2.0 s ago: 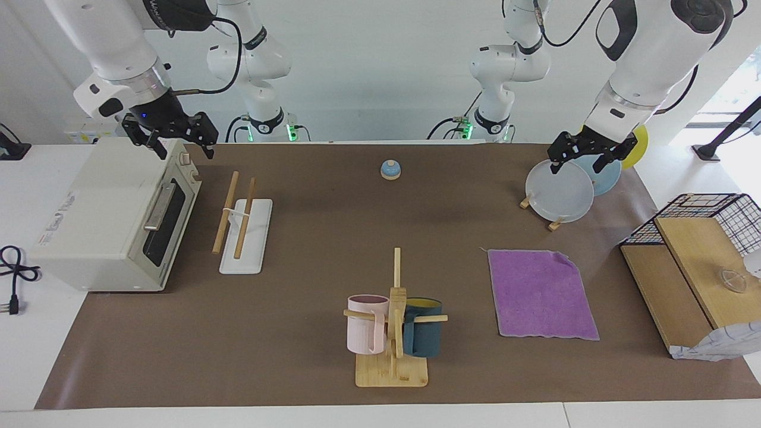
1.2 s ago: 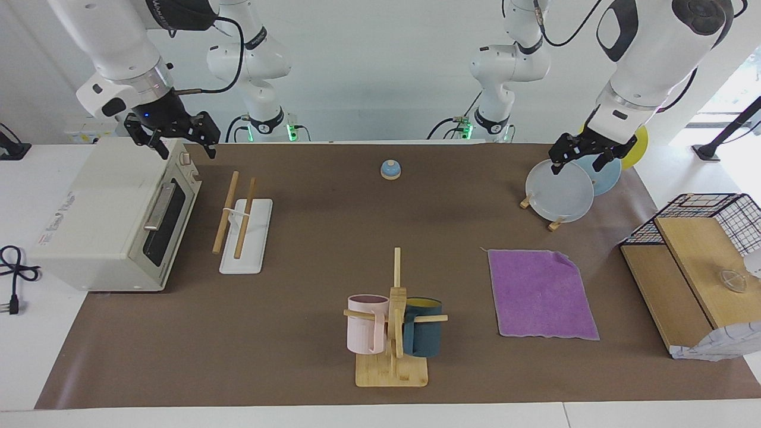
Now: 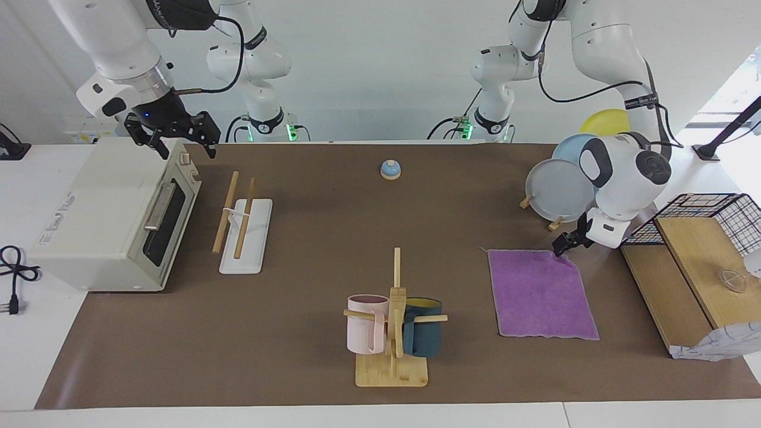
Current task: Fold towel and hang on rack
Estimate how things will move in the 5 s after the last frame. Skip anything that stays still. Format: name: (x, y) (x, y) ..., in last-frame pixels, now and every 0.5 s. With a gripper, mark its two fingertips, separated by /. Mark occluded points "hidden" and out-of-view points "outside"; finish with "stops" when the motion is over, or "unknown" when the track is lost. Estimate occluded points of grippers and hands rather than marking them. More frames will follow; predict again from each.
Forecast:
purple and gray towel: (541, 294) (541, 294) (541, 294) (541, 294) (541, 294) (539, 294) (527, 295) (519, 293) stops
robot's left gripper: (559, 258)/(583, 249) (559, 264)/(577, 258) (564, 263)/(577, 258) (568, 262)/(572, 260) (573, 260)/(573, 260) (577, 261)/(577, 261) (543, 258)/(543, 258) (495, 252)/(497, 253) (511, 252)/(540, 253) (527, 268)/(559, 269) (522, 279)/(553, 281)
robot's right gripper: (168, 156)/(212, 155) (168, 156)/(212, 155) (173, 155)/(216, 154) (175, 154)/(218, 153) (175, 154)/(218, 153) (175, 154)/(218, 153) (177, 154)/(220, 153) (178, 154)/(221, 153) (179, 154)/(220, 153) (183, 157)/(224, 154) (193, 164)/(234, 160)

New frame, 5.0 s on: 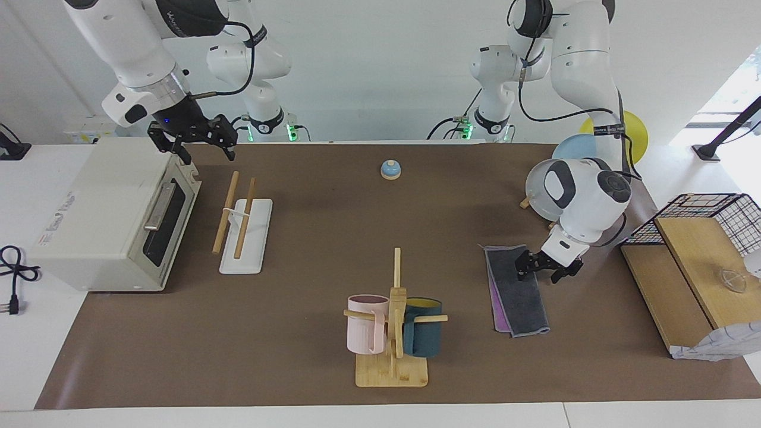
purple and gray towel: (517, 291) (517, 291) (517, 291) (517, 291) (519, 292) (494, 254) (473, 232) (449, 220) (437, 215) stops
robot's left gripper: (522, 279)/(553, 281) (519, 277)/(547, 280) (524, 279)/(536, 280) (526, 279)/(528, 279) (532, 269)/(534, 269) (511, 244)/(512, 242) (494, 225)/(493, 222) (472, 212)/(470, 210) (458, 207)/(457, 205) stops
robot's right gripper: (195, 165)/(235, 161) (255, 182)/(292, 175) (285, 191)/(319, 186) (307, 187)/(339, 184) (311, 187)/(340, 186) (325, 187)/(346, 193) (362, 177)/(373, 191) (396, 180)/(401, 196) (407, 185)/(413, 201) (418, 188)/(424, 204) (427, 198)/(430, 205)

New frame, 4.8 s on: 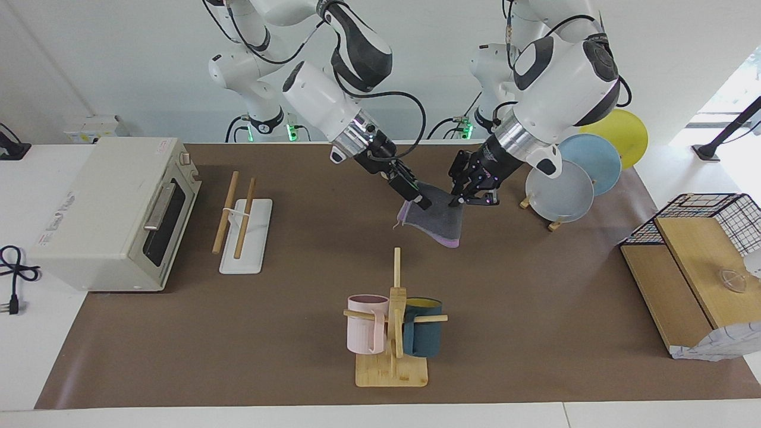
purple and gray towel: (433, 214) (432, 214) (414, 219) (396, 223) (370, 220) (285, 217) (248, 219) (236, 218) (230, 217) (233, 218) (238, 221)
robot's left gripper: (454, 205)/(452, 202) (453, 205)/(452, 202) (454, 205)/(448, 195) (474, 215)/(461, 182) (530, 225)/(526, 197) (555, 222)/(574, 205) (562, 198)/(596, 189) (548, 168)/(586, 163) stops
robot's right gripper: (423, 193)/(428, 206) (429, 201)/(429, 202) (429, 201)/(429, 202) (402, 206)/(403, 206) (335, 199)/(336, 198) (262, 201)/(263, 201) (230, 204)/(231, 204) (199, 203)/(200, 203) (204, 201)/(205, 201) (194, 201)/(215, 197) (167, 189)/(207, 181)

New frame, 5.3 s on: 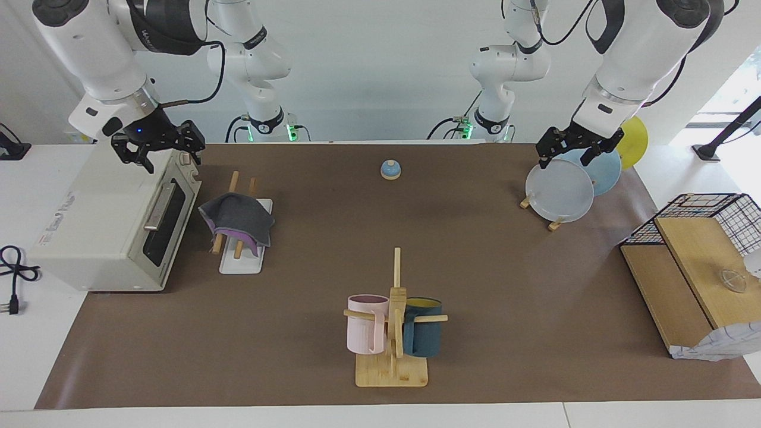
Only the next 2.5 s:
robot's right gripper: (153, 171)/(197, 163) (157, 163)/(201, 158) (149, 158)/(194, 155) stops

